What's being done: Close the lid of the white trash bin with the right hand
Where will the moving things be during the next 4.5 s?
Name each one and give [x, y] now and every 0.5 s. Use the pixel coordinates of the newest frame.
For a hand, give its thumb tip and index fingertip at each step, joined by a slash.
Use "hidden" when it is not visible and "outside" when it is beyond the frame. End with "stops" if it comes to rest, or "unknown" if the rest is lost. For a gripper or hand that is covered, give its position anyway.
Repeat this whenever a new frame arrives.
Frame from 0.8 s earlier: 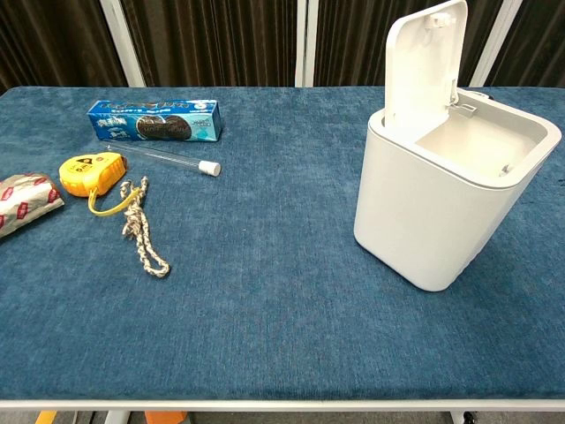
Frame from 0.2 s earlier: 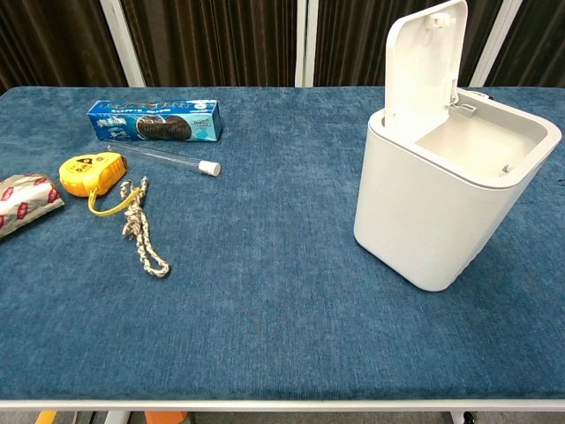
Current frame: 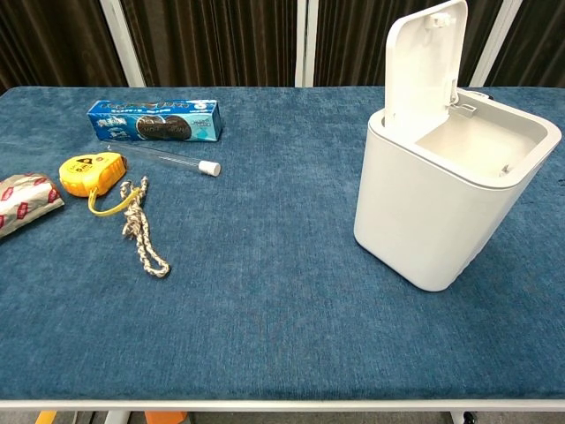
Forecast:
white trash bin lid: [424, 72] [424, 72] [424, 72] [424, 72] [432, 72] [457, 84] [467, 116] [462, 133] stops
right robot hand: outside outside outside [419, 31]/[382, 17] [420, 35]/[387, 8] [449, 65]/[419, 21] [483, 114]/[456, 66] [489, 137]/[467, 92] outside outside

